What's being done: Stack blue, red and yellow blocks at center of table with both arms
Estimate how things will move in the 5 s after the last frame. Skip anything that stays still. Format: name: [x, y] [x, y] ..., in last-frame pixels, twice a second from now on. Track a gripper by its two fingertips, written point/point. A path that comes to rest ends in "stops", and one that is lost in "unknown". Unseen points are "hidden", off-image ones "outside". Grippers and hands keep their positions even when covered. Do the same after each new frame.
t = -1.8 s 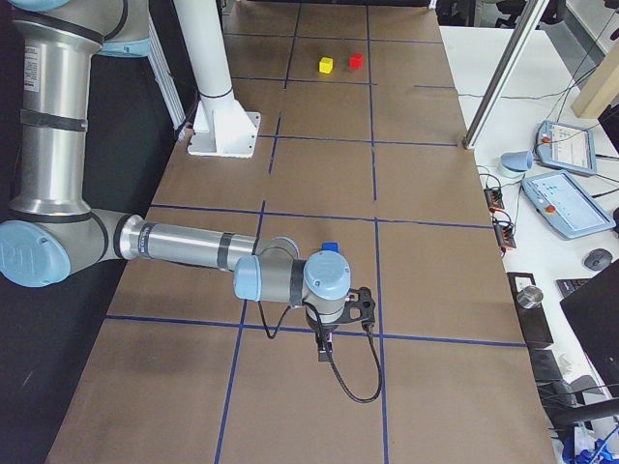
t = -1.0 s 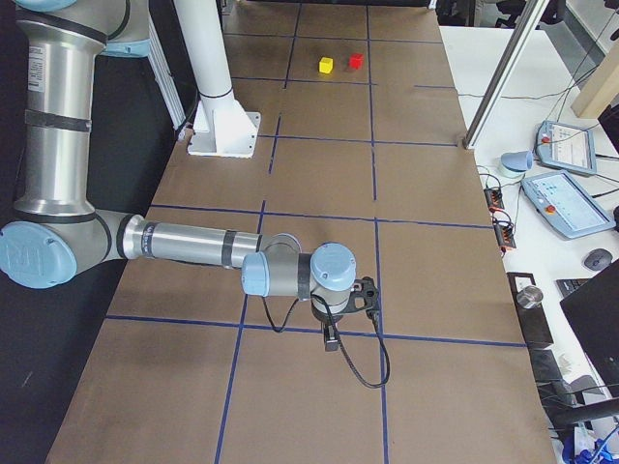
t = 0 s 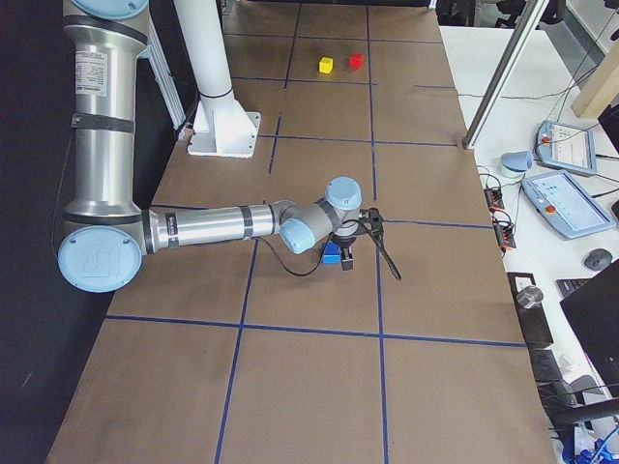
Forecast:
blue block: [331, 253] [331, 253] [331, 253] [330, 254] [332, 246] [340, 221] [348, 196] [349, 174] [346, 155] [343, 135] [342, 135]
robot's right gripper: [341, 241]/[346, 267] [335, 238]/[340, 263] [330, 238]/[336, 262] [326, 243]/[332, 267] [326, 247]/[332, 269] [329, 246]/[332, 260] [342, 204]/[345, 217] [354, 155]/[354, 166] [347, 128]/[346, 137] [342, 133]/[340, 141] [342, 131]/[341, 142]

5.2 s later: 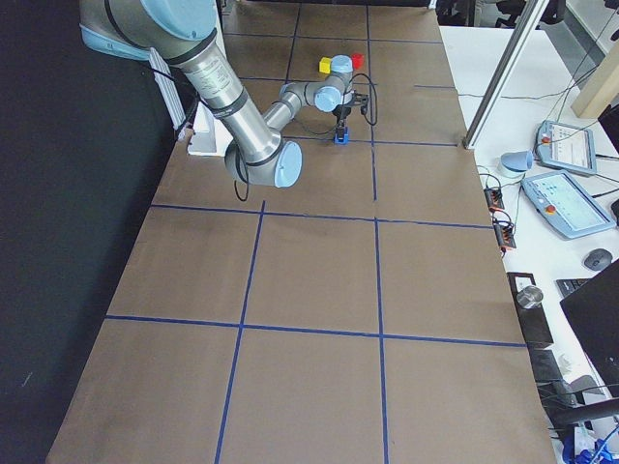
robot's left gripper: outside outside outside outside/[343, 1] outside [364, 2]/[357, 10] [359, 29]/[352, 36] [356, 47]/[350, 55] [359, 53]/[352, 61] [361, 54]/[355, 63] [360, 58]/[356, 63]
robot's right gripper: [345, 127]/[344, 140] [366, 128]/[365, 143] [384, 162]/[388, 180] [369, 220]/[379, 243] [330, 280]/[342, 310] [317, 294]/[324, 328] stops

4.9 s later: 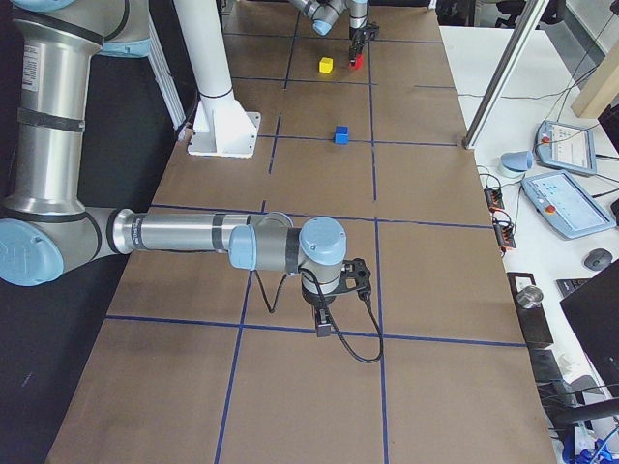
red block: [356, 61] [358, 67] [361, 72] [359, 83] [346, 105] [340, 119] [339, 124] stops
robot's left gripper: [360, 57]/[356, 63] [361, 58]/[357, 63] [368, 62]/[366, 67] [362, 79]/[361, 85] [347, 101]/[347, 108] [344, 116]/[343, 124] [343, 118]/[343, 126] [341, 120]/[340, 129] [341, 120]/[341, 129] [344, 121]/[343, 129] [346, 120]/[346, 128]

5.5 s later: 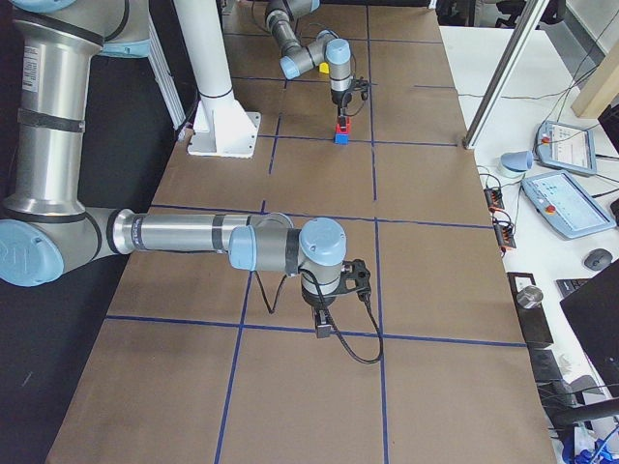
robot's left gripper: [346, 119]/[346, 129] [349, 115]/[348, 127] [364, 92]/[362, 104] [360, 52]/[356, 61] [344, 40]/[339, 49] [337, 46]/[334, 56] [332, 53]/[328, 63] [330, 58]/[326, 68] [328, 65]/[325, 72] [327, 65]/[324, 71] [335, 69]/[333, 76]

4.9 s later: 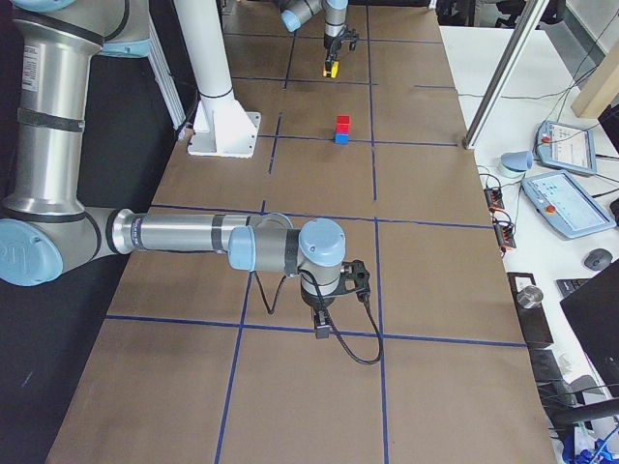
yellow block: [331, 70] [337, 87] [344, 105] [346, 112] stops
robot's left gripper: [333, 68]/[331, 75] [340, 83]/[339, 91] [348, 108]/[347, 116] [348, 111]/[348, 120] [347, 112]/[347, 120] [347, 112]/[347, 120] [347, 112]/[347, 120] [347, 112]/[347, 120] [347, 111]/[347, 120] [348, 102]/[347, 115] [351, 73]/[349, 84]

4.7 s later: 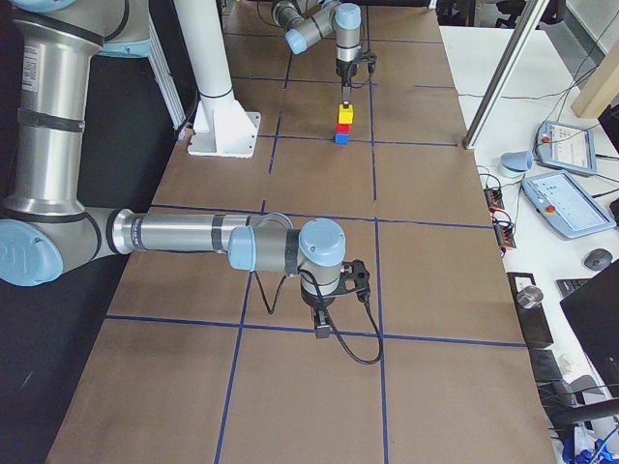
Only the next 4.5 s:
robot's left gripper: [348, 93]/[348, 106] [356, 55]/[352, 65] [361, 13]/[356, 22] outside outside outside stops

